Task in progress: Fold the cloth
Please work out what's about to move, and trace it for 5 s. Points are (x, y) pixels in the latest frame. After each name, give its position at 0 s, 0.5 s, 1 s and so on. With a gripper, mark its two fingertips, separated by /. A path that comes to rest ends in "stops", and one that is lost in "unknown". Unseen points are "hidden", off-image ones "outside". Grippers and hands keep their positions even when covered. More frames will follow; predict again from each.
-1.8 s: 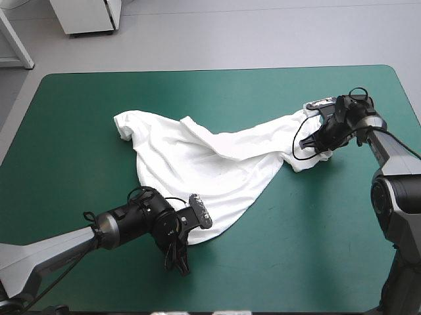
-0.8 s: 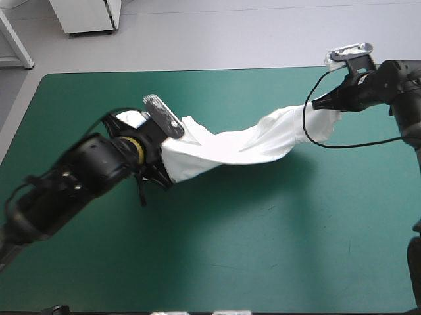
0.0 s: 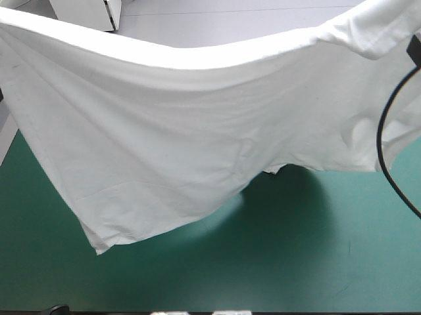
white t-shirt: (197, 121) (252, 163) (246, 180) (237, 170) (242, 184) stops
left gripper: outside (0, 31)/(2, 35) (106, 47)/(108, 51) (128, 68)/(129, 71) (153, 100)/(154, 104) (152, 97)/(155, 104) (139, 92)/(147, 104) (127, 107)/(135, 123) (126, 116)/(134, 133) stops
right gripper: outside outside (347, 52)/(348, 56) (323, 65)/(325, 68) (301, 96)/(303, 100) (303, 97)/(307, 107) (317, 104)/(322, 120) (324, 151)/(331, 170) (327, 174)/(335, 193) (325, 181)/(330, 198) (330, 187)/(333, 197)

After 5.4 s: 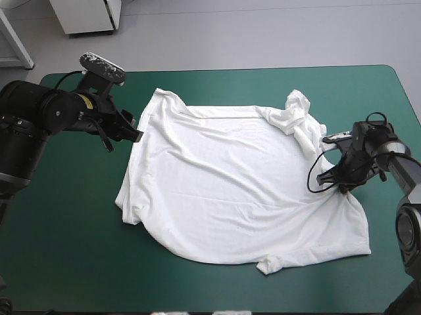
white t-shirt: (241, 184) (260, 167) (272, 156) stops
left gripper: (130, 117)/(137, 135) (131, 115)/(138, 133) (132, 113)/(138, 131) (130, 106)/(136, 124) (133, 89)/(135, 106) (152, 81)/(148, 96) (166, 92)/(163, 105) (171, 98)/(167, 111) (173, 101)/(168, 112) (172, 104)/(167, 111) (169, 106)/(167, 111)
right gripper: (341, 187)/(343, 191) (368, 140)/(369, 143) (382, 108)/(384, 114) (378, 98)/(381, 113) (327, 123)/(333, 146) (250, 177)/(259, 201) (248, 177)/(256, 201) (246, 177)/(253, 200) (238, 192)/(248, 216) (226, 204)/(239, 225) (213, 210)/(228, 225)

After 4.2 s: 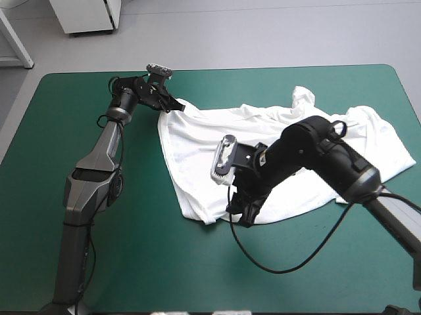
white t-shirt: (272, 156) (272, 156) (272, 157) (271, 157) (269, 158) (263, 135) (254, 97) (220, 95) (230, 157) (219, 61) (225, 50)
left gripper: (173, 102)/(168, 112) (171, 104)/(167, 111) (168, 106)/(166, 111) (167, 108)/(166, 110) (165, 106)/(164, 108) (139, 71)/(138, 74) (99, 17)/(99, 22) outside outside outside outside
right gripper: (234, 200)/(245, 225) (221, 206)/(234, 225) (209, 213)/(223, 225) (201, 218)/(213, 224) (205, 221)/(210, 223) (243, 171)/(246, 174) (301, 92)/(304, 96) outside outside outside outside

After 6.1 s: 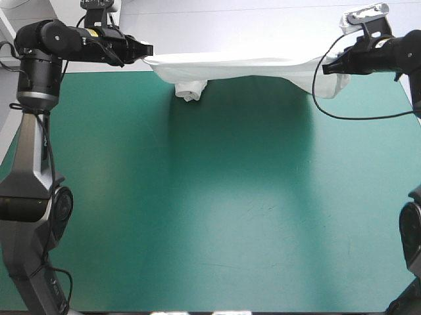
white t-shirt: (247, 68) (247, 112) (247, 156) (247, 179) (246, 184) stops
left gripper: (142, 55)/(142, 58) (137, 138)/(136, 141) (131, 220)/(130, 223) (128, 246)/(124, 258) (127, 247)/(121, 268) (125, 265)/(120, 287) (132, 262)/(127, 279) (139, 259)/(134, 270) (140, 261)/(138, 267) stops
right gripper: (339, 68)/(341, 71) (334, 151)/(336, 154) (329, 234)/(331, 237) (331, 263)/(336, 276) (336, 258)/(345, 281) (339, 257)/(349, 279) (339, 256)/(348, 278) (339, 256)/(348, 276) (332, 265)/(341, 285) (328, 271)/(335, 285) (327, 274)/(330, 280)

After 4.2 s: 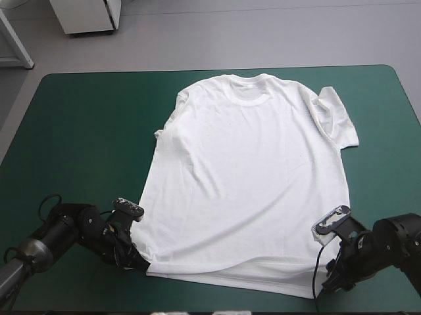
white t-shirt: (246, 184) (246, 183) (246, 181) (243, 132) (234, 92) (214, 100) (228, 138) (219, 62) (216, 21) (226, 58) (231, 91)
left gripper: (140, 262)/(139, 266) (140, 262)/(139, 266) (139, 259)/(138, 262) (108, 148)/(109, 151) (84, 60)/(86, 64) outside (3, 8)/(5, 12) outside outside (139, 70)/(139, 73) (127, 98)/(127, 101)
right gripper: (330, 268)/(339, 289) (328, 272)/(334, 283) (327, 271)/(330, 275) (352, 156)/(354, 160) (372, 64)/(374, 69) outside (405, 5)/(407, 10) outside outside (324, 87)/(326, 91) (331, 119)/(333, 123)

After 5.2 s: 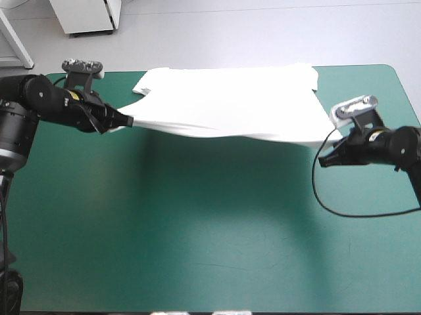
white t-shirt: (232, 103) (228, 144) (229, 164) (230, 176) (231, 185) stops
left gripper: (118, 120)/(118, 124) (115, 208)/(114, 212) (117, 246)/(116, 250) (118, 253)/(116, 264) (121, 210)/(117, 229) (132, 156)/(128, 173) (145, 155)/(141, 172) (159, 154)/(154, 170) (155, 158)/(152, 167) (150, 160)/(150, 164) (143, 152)/(142, 155)
right gripper: (337, 145)/(338, 149) (332, 216)/(334, 220) (337, 248)/(338, 252) (339, 257)/(343, 269) (336, 216)/(343, 237) (327, 158)/(333, 178) (319, 148)/(324, 166) (310, 138)/(315, 155) (311, 145)/(314, 156) (312, 152)/(313, 156) (309, 141)/(311, 145)

